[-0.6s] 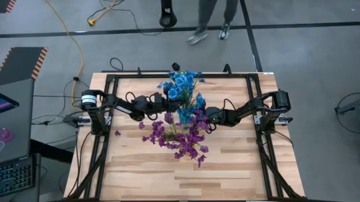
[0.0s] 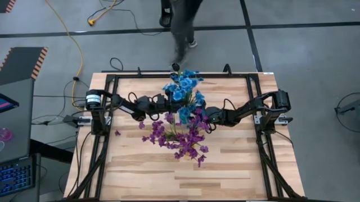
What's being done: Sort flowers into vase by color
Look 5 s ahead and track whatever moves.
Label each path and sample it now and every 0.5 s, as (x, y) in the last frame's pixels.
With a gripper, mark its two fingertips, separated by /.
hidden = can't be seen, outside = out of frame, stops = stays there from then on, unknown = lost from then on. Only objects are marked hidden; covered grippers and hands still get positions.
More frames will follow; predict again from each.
blue flower bunch: (182, 93) (183, 96) (184, 99) (186, 101) (188, 103) (188, 103) (188, 103) (189, 103) (189, 103) (188, 103) (185, 104)
robot's left gripper: (187, 101)/(187, 101) (186, 101)/(186, 101) (187, 104)/(187, 104) (186, 107)/(186, 107) (187, 111)/(187, 111) (188, 109)/(187, 111) (188, 108)/(187, 113) (188, 107)/(187, 113) (189, 107)/(188, 112) (189, 106)/(188, 113) (183, 102)/(182, 111)
robot's right gripper: (184, 116)/(185, 112) (184, 116)/(185, 112) (184, 116)/(185, 112) (184, 116)/(185, 112) (184, 116)/(185, 112) (184, 116)/(185, 112) (184, 116)/(185, 112) (184, 116)/(185, 112) (184, 118)/(187, 111) (188, 117)/(191, 109) (191, 116)/(194, 108)

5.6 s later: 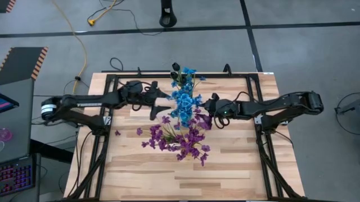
robot's left gripper: (172, 98)/(172, 108) (154, 93)/(155, 103) (138, 98)/(139, 104) (142, 108)/(142, 108) (137, 108)/(137, 109) (140, 109)/(140, 109) stops
robot's right gripper: (195, 114)/(198, 106) (212, 107)/(215, 98) (229, 102)/(232, 93) (230, 104)/(230, 104) (230, 106)/(231, 105) (227, 107)/(227, 106) stops

